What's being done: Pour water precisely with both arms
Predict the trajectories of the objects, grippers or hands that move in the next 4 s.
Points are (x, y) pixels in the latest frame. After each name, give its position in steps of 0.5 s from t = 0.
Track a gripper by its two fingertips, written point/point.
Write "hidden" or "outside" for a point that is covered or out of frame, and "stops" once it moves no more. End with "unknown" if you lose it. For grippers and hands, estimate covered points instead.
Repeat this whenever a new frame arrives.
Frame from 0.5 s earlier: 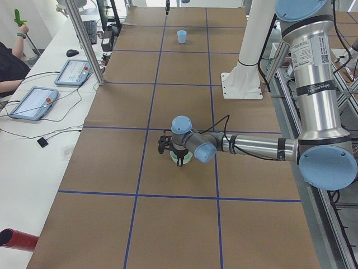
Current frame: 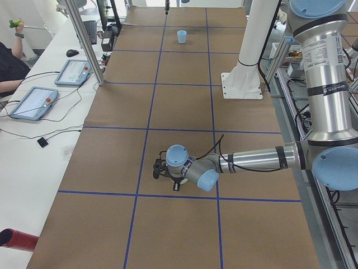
robot's left gripper: (178, 182)/(178, 181) (175, 189)/(177, 177) (162, 180)/(166, 163) (141, 175)/(147, 158) (141, 193)/(149, 173) (153, 203)/(158, 182) (153, 203)/(158, 182) stops
robot's right gripper: (167, 15)/(167, 11) (168, 15)/(167, 11) (168, 15)/(168, 11) (169, 15)/(168, 11) (168, 10)/(168, 6) (173, 5)/(174, 1) stops

